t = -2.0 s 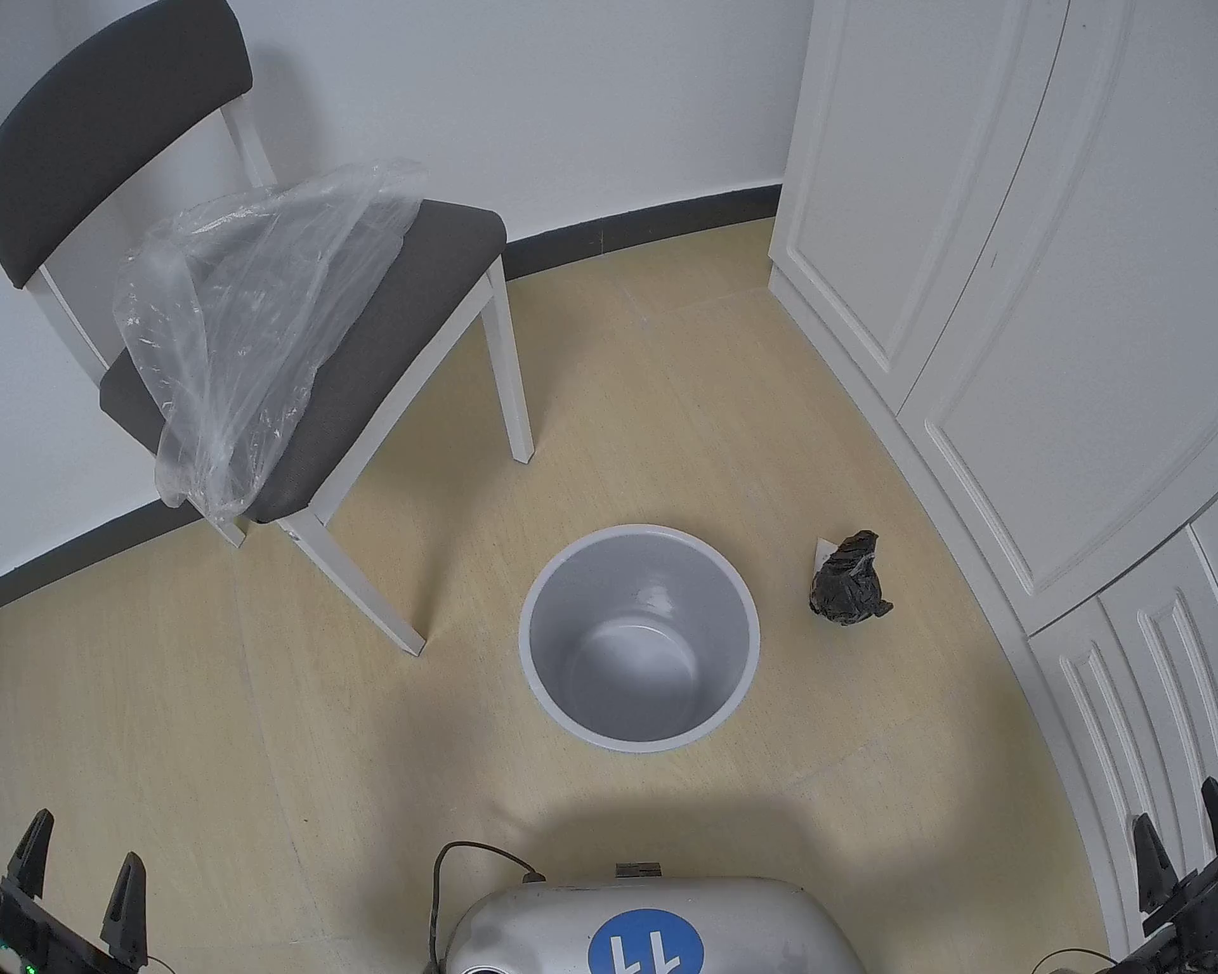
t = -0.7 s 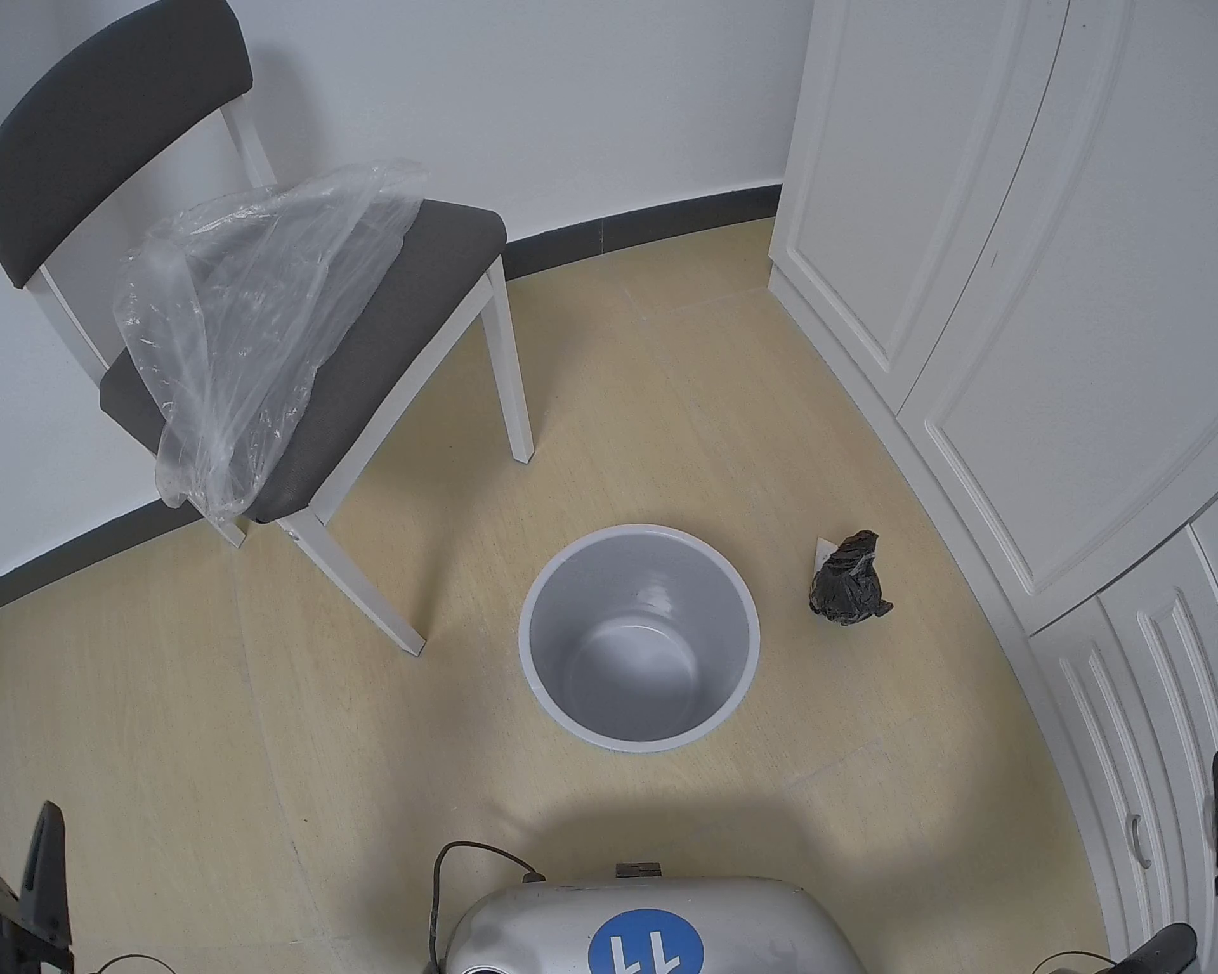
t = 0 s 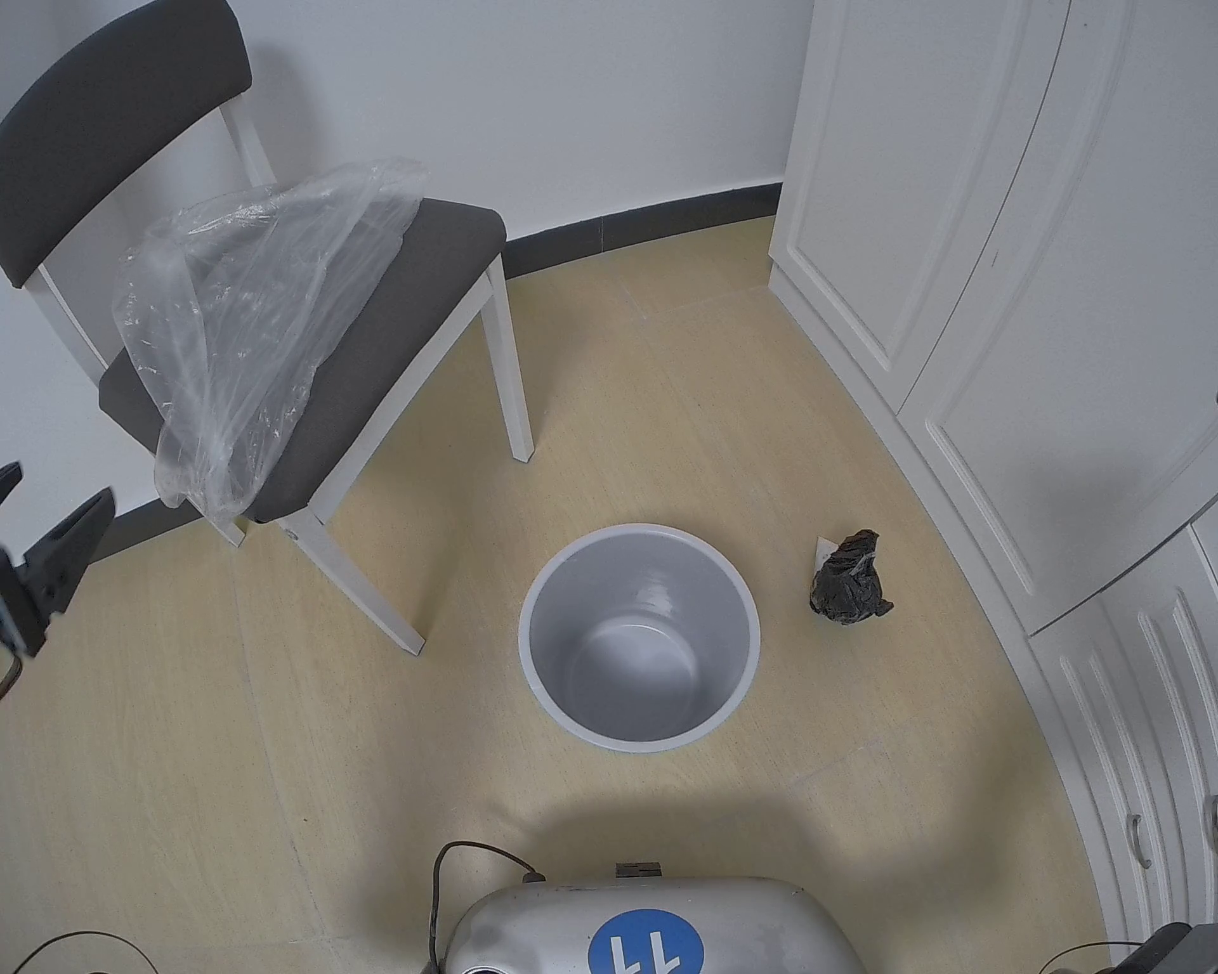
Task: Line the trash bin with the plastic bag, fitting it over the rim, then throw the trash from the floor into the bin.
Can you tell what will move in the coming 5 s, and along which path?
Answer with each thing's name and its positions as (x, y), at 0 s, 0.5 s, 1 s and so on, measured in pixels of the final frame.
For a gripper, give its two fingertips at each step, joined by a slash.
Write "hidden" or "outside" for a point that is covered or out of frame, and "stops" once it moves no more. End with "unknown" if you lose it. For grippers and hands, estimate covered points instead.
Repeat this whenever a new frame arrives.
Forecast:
robot's left gripper: (24, 470)/(113, 495) (142, 440)/(250, 468) (139, 440)/(241, 469) (65, 458)/(158, 472) (47, 472)/(140, 486) (59, 505)/(155, 529) (69, 478)/(165, 506) (86, 468)/(179, 506) (90, 421)/(179, 464) (95, 411)/(182, 458) (132, 436)/(137, 438)
robot's right gripper: outside (1199, 374)/outside outside outside outside outside outside outside outside outside outside

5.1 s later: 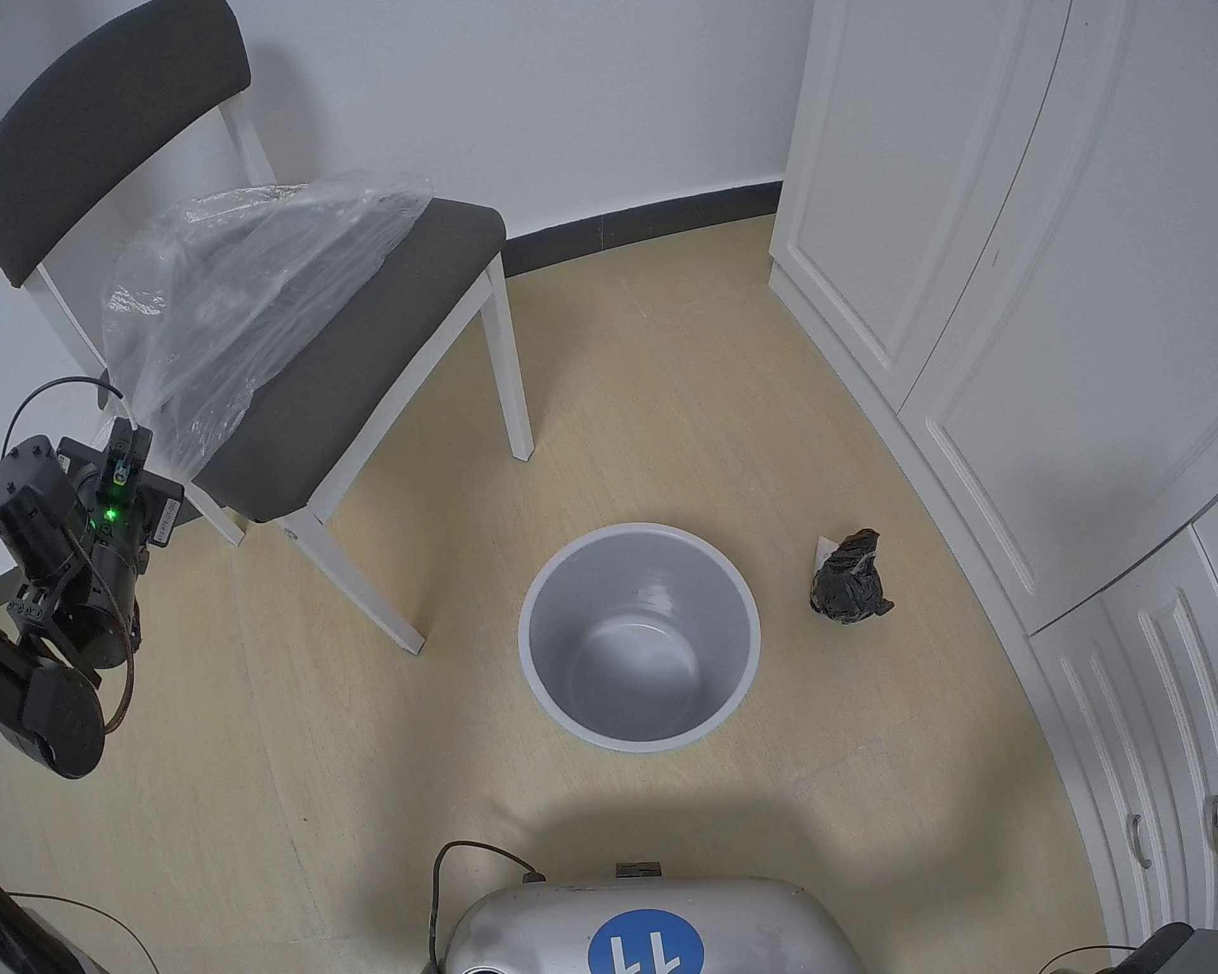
clear plastic bag: (238, 310) (253, 326) (266, 344) (276, 368) (297, 407) (333, 469) (379, 544) (441, 638) (451, 698) (430, 700) (413, 656)
robot's left gripper: (127, 432)/(132, 434) (185, 425)/(191, 426) (246, 426)/(253, 426) (226, 417)/(233, 417) (271, 439)/(279, 441) (293, 491)/(301, 496) (277, 520)/(284, 527) (264, 509)/(269, 518) (266, 523)/(270, 533) (238, 498)/(241, 507) (207, 473)/(207, 481)
robot's right gripper: outside outside (1187, 450)/outside (1068, 432)/(1155, 439) (933, 530)/(1039, 514) (880, 566)/(990, 544) (834, 601)/(945, 584) (788, 643)/(899, 623) (774, 701)/(878, 666) (760, 789)/(846, 753) (766, 731)/(847, 701)

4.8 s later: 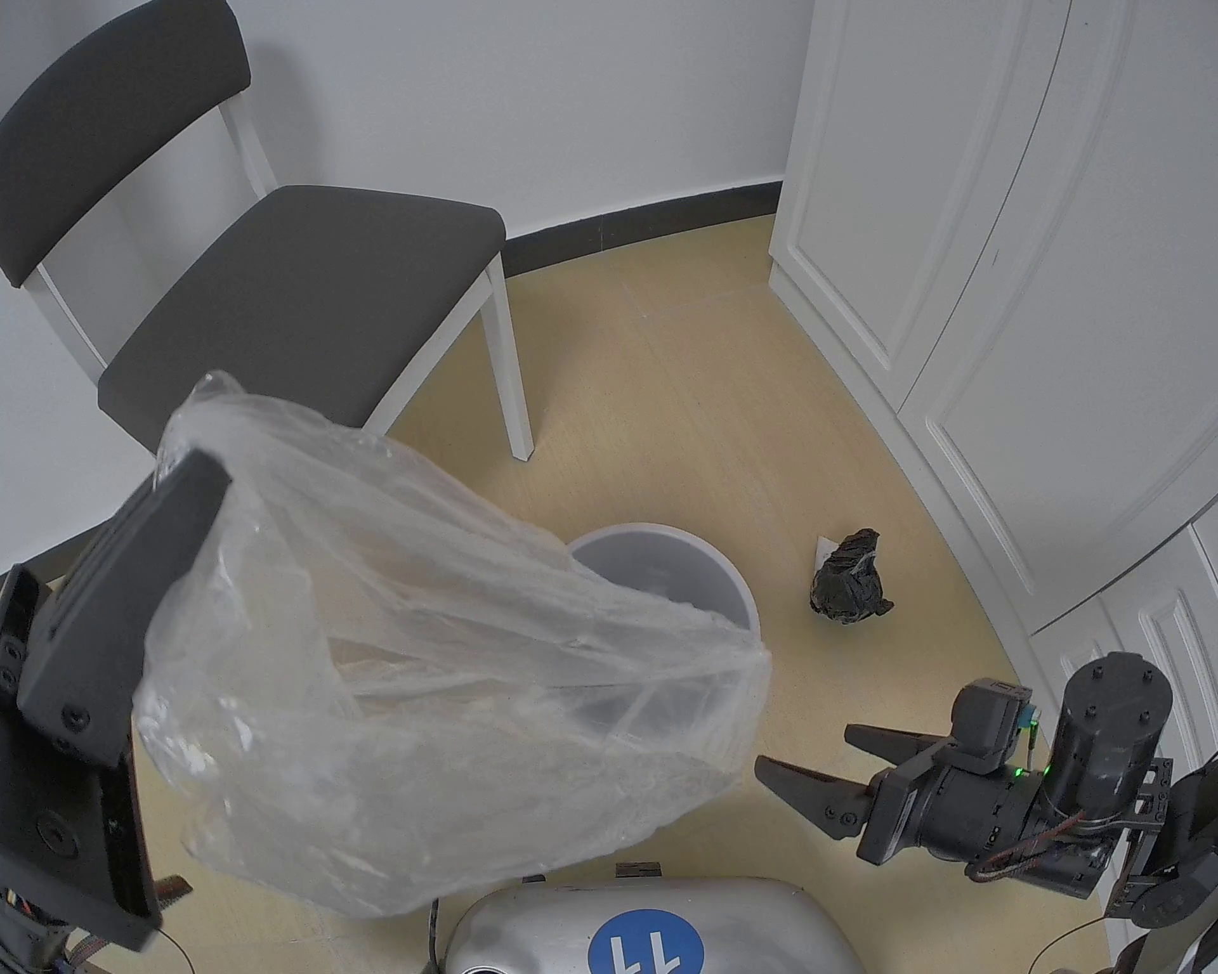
clear plastic bag: (419, 672) (403, 633) (404, 636) (408, 669) (413, 706) (415, 717) (421, 726) (426, 735) (432, 744) (495, 730) (558, 716)
robot's left gripper: (215, 477)/(217, 485) (193, 474)/(193, 484) (186, 474)/(186, 483) (199, 491)/(198, 502) (207, 506)/(207, 517) (201, 518)/(199, 530) (201, 526)/(199, 539) (234, 561)/(233, 575) (229, 557)/(228, 571) (266, 595)/(268, 610) (375, 637)/(382, 648)
robot's right gripper: (764, 764)/(849, 732) (778, 680)/(856, 664) (771, 608)/(843, 606) (749, 640)/(823, 635) (704, 751)/(784, 719) (723, 712)/(801, 693) (718, 739)/(796, 708) (689, 740)/(768, 714) (689, 745)/(768, 718) (747, 701)/(751, 700) (808, 602)/(813, 600)

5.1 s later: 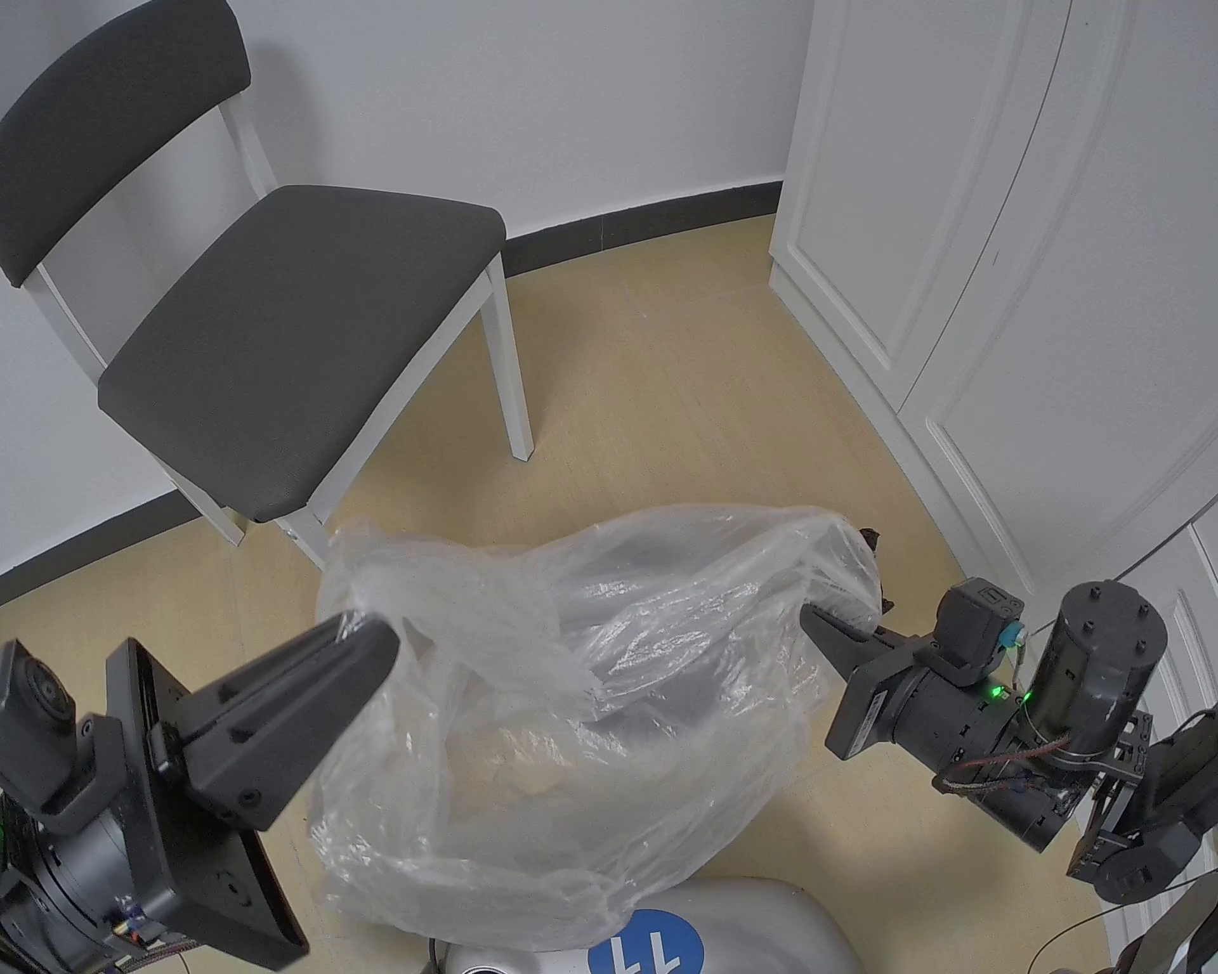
clear plastic bag: (571, 713) (646, 739) (665, 741) (670, 710) (666, 694) (658, 701) (658, 707) (679, 708) (685, 686) (676, 650) (666, 614)
robot's left gripper: (384, 636)/(391, 646) (389, 670)/(397, 679) (352, 684)/(360, 692) (308, 660)/(316, 667) (274, 639)/(282, 646) (263, 628)/(270, 634) (261, 629)/(268, 635) (304, 659)/(311, 666) (363, 676)/(370, 683) (420, 648)/(428, 654) (482, 557)/(490, 560)
robot's right gripper: (807, 613)/(812, 611) (923, 632)/(928, 629) (1002, 645)/(1007, 641) (1020, 663)/(1025, 658) (1048, 659)/(1052, 654) (1054, 663)/(1059, 658) (1062, 664)/(1067, 659) (1058, 645)/(1063, 641) (1026, 630)/(1031, 626) (943, 550)/(948, 548) (851, 539)/(856, 538)

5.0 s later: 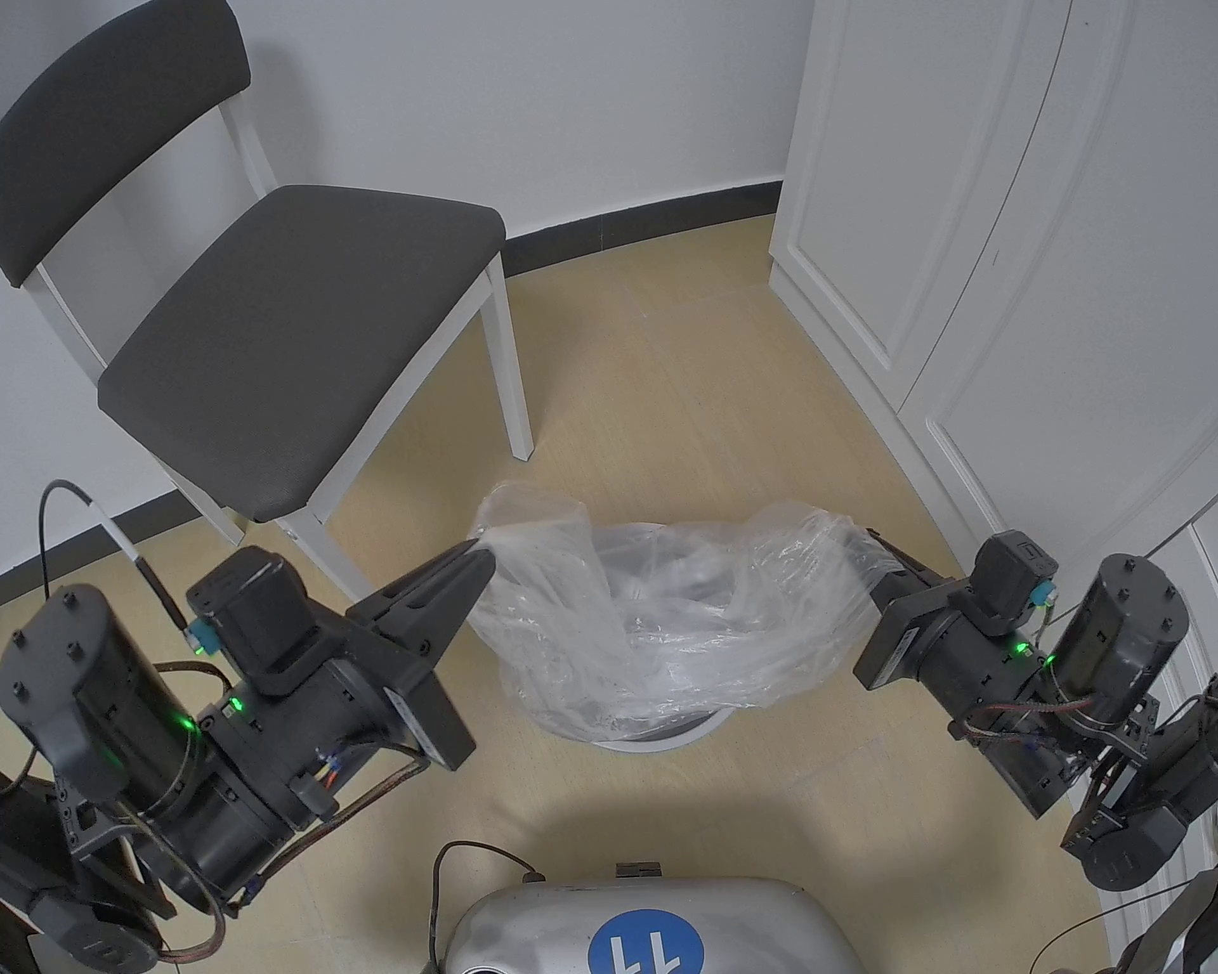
clear plastic bag: (666, 614) (653, 651) (664, 652) (680, 645) (685, 655) (664, 663) (652, 672) (654, 662) (657, 649) (661, 659) (665, 685)
robot's left gripper: (482, 557)/(490, 560) (505, 580)/(512, 582) (511, 536)/(518, 536) (553, 552)/(559, 552) (561, 578)/(568, 577) (442, 598)/(448, 599) (363, 656)/(368, 658) (382, 672)/(388, 675) (398, 608)/(404, 609) (408, 646)/(414, 648) (389, 729)/(394, 732)
robot's right gripper: (851, 539)/(856, 538) (816, 601)/(821, 600) (826, 618)/(831, 617) (831, 612)/(836, 611) (813, 648)/(818, 646) (880, 643)/(885, 641) (918, 682)/(922, 679) (933, 694)/(937, 691) (906, 633)/(911, 632) (906, 640)/(911, 638) (933, 721)/(936, 717)

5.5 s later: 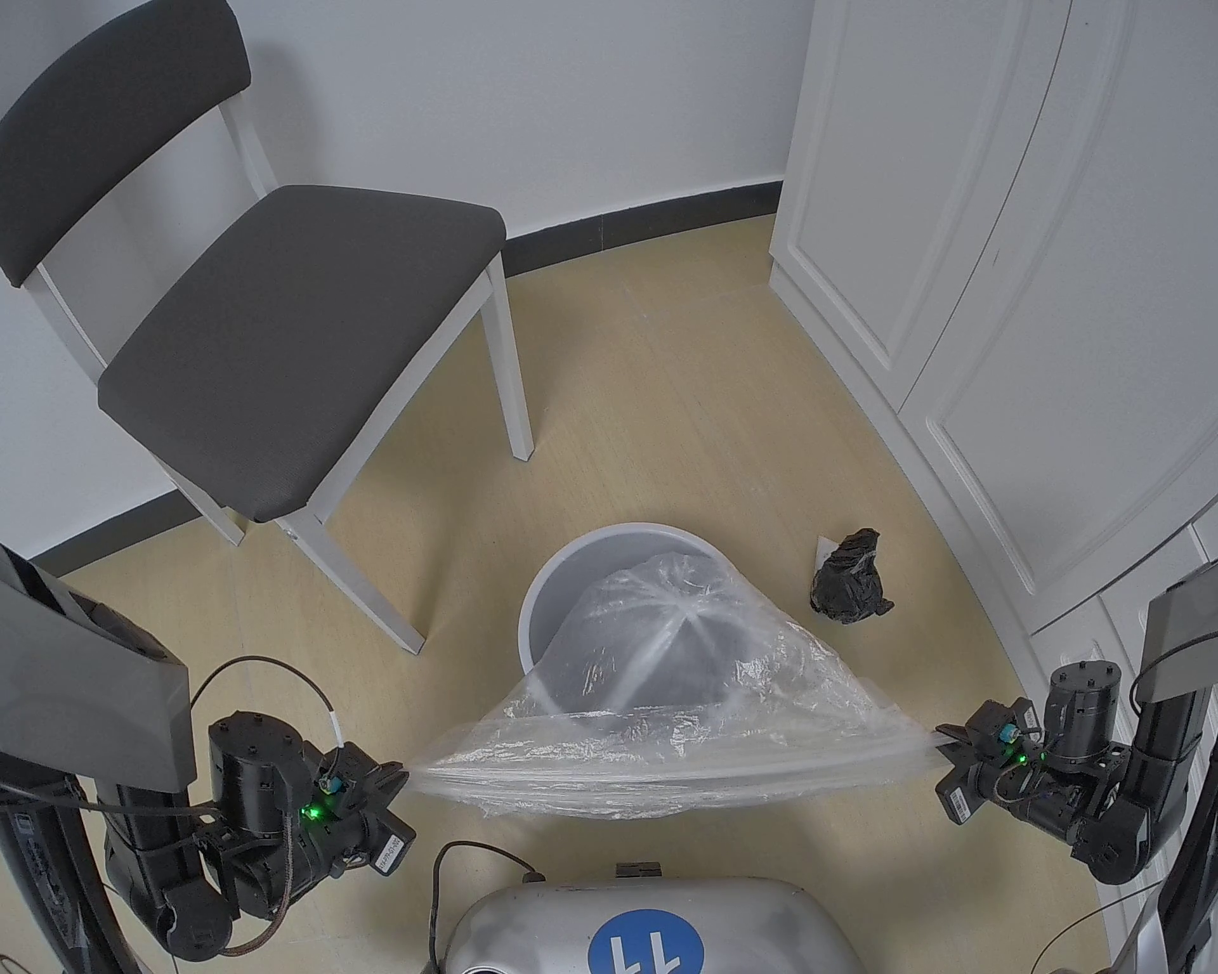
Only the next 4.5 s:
clear plastic bag: (670, 712) (670, 704) (664, 679) (657, 687) (649, 694) (644, 705) (645, 715) (641, 704) (641, 683) (641, 685)
robot's left gripper: (391, 771)/(396, 775) (401, 755)/(406, 758) (411, 719)/(416, 722) (396, 720)/(401, 723) (410, 730)/(415, 733) (426, 802)/(431, 806) (415, 815)/(419, 819) (417, 786)/(422, 790) (429, 734)/(434, 737) (431, 725)/(436, 728)
robot's right gripper: (943, 738)/(947, 734) (930, 737)/(933, 734) (901, 695)/(905, 693) (857, 684)/(862, 682) (851, 663)/(855, 662) (871, 704)/(875, 702) (886, 729)/(890, 727) (858, 695)/(862, 694) (856, 646)/(860, 645) (858, 661)/(862, 660)

